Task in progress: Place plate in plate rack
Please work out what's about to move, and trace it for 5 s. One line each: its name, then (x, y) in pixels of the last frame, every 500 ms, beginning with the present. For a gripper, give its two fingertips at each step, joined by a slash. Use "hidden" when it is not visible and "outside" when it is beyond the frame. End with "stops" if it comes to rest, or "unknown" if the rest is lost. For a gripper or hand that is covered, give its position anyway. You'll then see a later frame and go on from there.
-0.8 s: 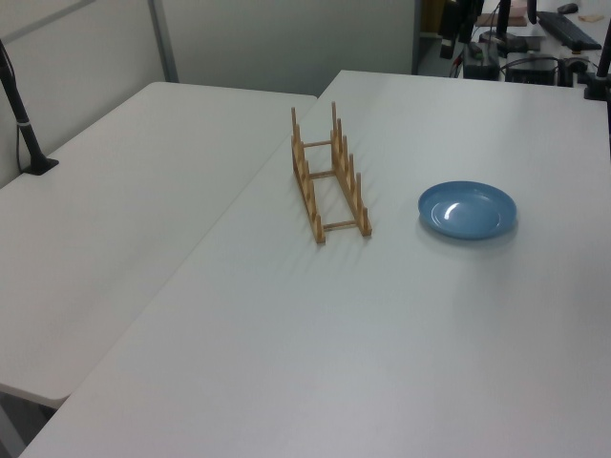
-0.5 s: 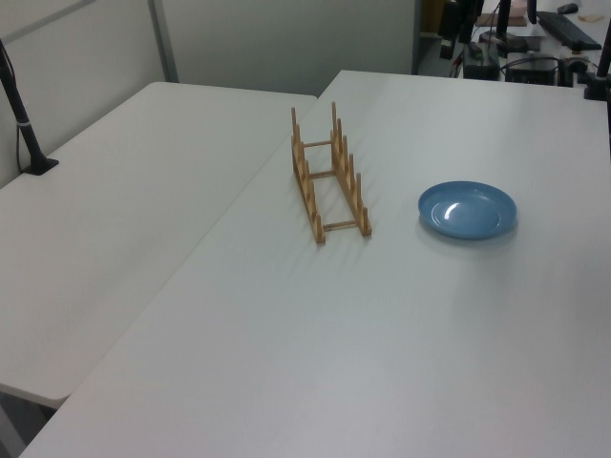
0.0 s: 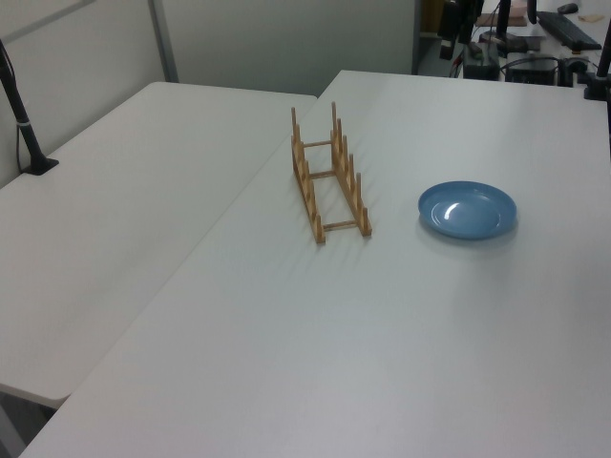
blue plate: (468, 210) (468, 210) (468, 210) (468, 210) (468, 210) (466, 210) (450, 208) (443, 204) (442, 149) (417, 91) (383, 83)
gripper: (463, 44)/(445, 58) (462, 42)/(449, 58) (489, 54)/(496, 71) (478, 119)/(483, 139) (474, 146)/(476, 166) (461, 176)/(459, 189) (453, 182)/(452, 183) (449, 178)/(449, 179) (448, 118)/(448, 119) (427, 49)/(427, 51) (399, 33)/(398, 35)

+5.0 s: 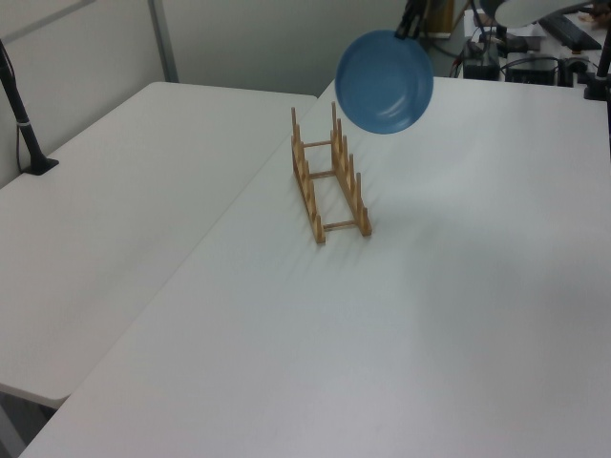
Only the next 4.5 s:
blue plate: (384, 82) (353, 101) (333, 120) (326, 141) (326, 159) (332, 163) stops
gripper: (400, 33)/(399, 35) (374, 43)/(373, 45) (358, 85)/(357, 87) (353, 96)/(352, 98) (351, 117)/(349, 120) (359, 87)/(339, 116) (382, 69)/(348, 95) (438, 70)/(402, 90) (473, 42)/(441, 54) (471, 35)/(458, 51)

